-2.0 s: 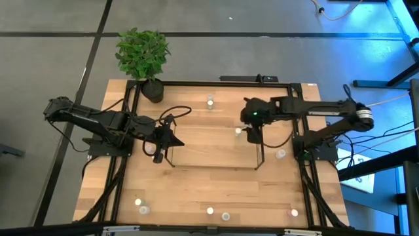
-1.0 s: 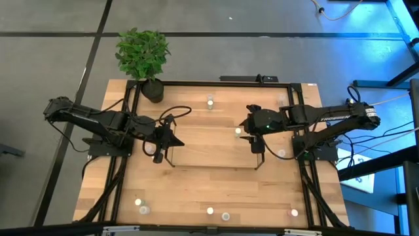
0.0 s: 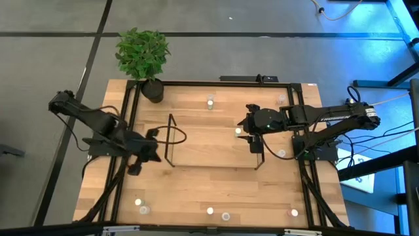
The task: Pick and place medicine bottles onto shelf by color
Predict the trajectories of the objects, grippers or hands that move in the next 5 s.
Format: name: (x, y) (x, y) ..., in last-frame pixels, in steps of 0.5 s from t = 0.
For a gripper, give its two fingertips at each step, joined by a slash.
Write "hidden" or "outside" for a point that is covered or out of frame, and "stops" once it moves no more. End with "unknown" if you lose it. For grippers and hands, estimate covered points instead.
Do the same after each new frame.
robot's left gripper: (160, 162)/(160, 162) (149, 158)/(149, 158) (151, 159)/(151, 159) (152, 158)/(152, 158) (152, 158)/(152, 158) (152, 159)/(152, 160) (152, 154)/(152, 164) (153, 158)/(152, 170) (154, 157)/(154, 169) (155, 152)/(155, 163) (154, 150)/(155, 161)
robot's right gripper: (238, 137)/(238, 126) (237, 137)/(237, 125) (240, 150)/(236, 139) (242, 157)/(236, 146) stops

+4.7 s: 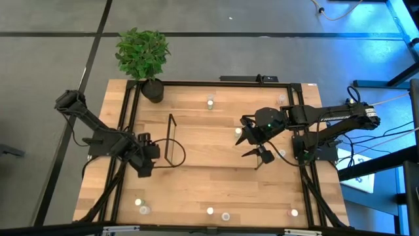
pink bottle with white cap: hidden hidden hidden hidden hidden hidden hidden (157, 167) (165, 165) (178, 139) hidden
robot's left gripper: (155, 151)/(155, 162) (154, 150)/(155, 161) (154, 151)/(156, 162) (157, 152)/(158, 163) (156, 153)/(157, 163) (155, 155)/(155, 160) (155, 160)/(156, 163) (153, 170)/(154, 174) (166, 163)/(166, 167) (179, 135)/(180, 140) (192, 121)/(193, 125)

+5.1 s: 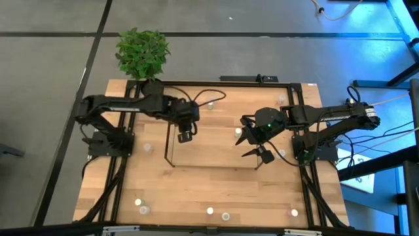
robot's left gripper: (191, 123)/(191, 127) (190, 129)/(191, 133) (187, 130)/(189, 134) (187, 130)/(189, 134) (188, 130)/(189, 133) (186, 130)/(188, 133) (190, 133)/(191, 136) (188, 133)/(190, 137) (188, 131)/(189, 134) (186, 129)/(189, 135) (185, 127)/(189, 136)
robot's right gripper: (242, 157)/(236, 146) (240, 155)/(234, 143) (232, 131)/(233, 120) stops

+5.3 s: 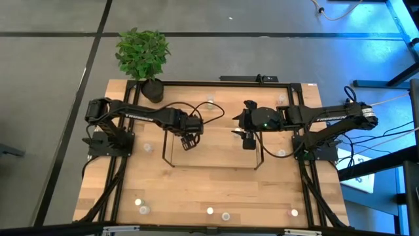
robot's left gripper: (186, 127)/(190, 136) (186, 126)/(189, 135) (179, 133)/(183, 143) (162, 143)/(169, 152) (148, 162)/(155, 171) (145, 155)/(151, 164) (143, 149)/(147, 159) (146, 147)/(150, 156) (144, 142)/(151, 149) stops
robot's right gripper: (232, 131)/(233, 120) (231, 131)/(233, 120) (231, 131)/(233, 120) (231, 131)/(232, 120) (235, 150)/(230, 138) stops

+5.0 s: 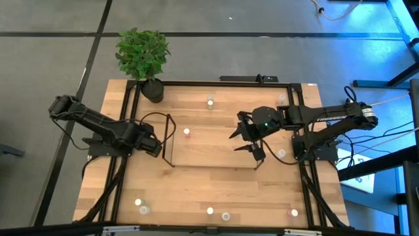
pale purple medicine bottle: hidden hidden hidden hidden hidden hidden hidden hidden (168, 123) (189, 125) hidden
robot's left gripper: (143, 144)/(152, 148) (142, 145)/(151, 149) (147, 146)/(154, 150) (148, 147)/(152, 149) (145, 148)/(149, 150) (145, 142)/(149, 145) (147, 134)/(151, 137) (154, 127)/(157, 131) (165, 120)/(168, 125) (187, 121)/(188, 127) (201, 125)/(201, 131)
robot's right gripper: (234, 150)/(229, 139) (234, 150)/(229, 139) (234, 150)/(230, 139) (234, 151)/(230, 139) (234, 151)/(230, 139) (234, 151)/(230, 139) (234, 151)/(230, 139) (234, 151)/(230, 139) (234, 151)/(230, 139) (234, 151)/(230, 139) (231, 141)/(229, 129)

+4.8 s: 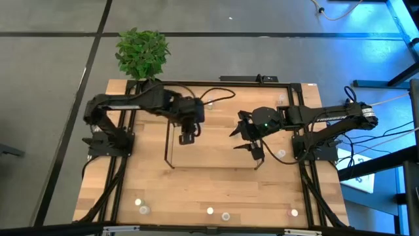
robot's left gripper: (196, 123)/(196, 129) (203, 128)/(203, 134) (204, 130)/(205, 135) (202, 129)/(202, 134) (201, 130)/(202, 134) (202, 130)/(203, 135) (202, 129)/(203, 135) (202, 127)/(203, 136) (201, 123)/(203, 137) (197, 118)/(200, 132) (187, 118)/(192, 136)
robot's right gripper: (233, 147)/(229, 136) (231, 136)/(230, 124) (232, 140)/(230, 128) stops

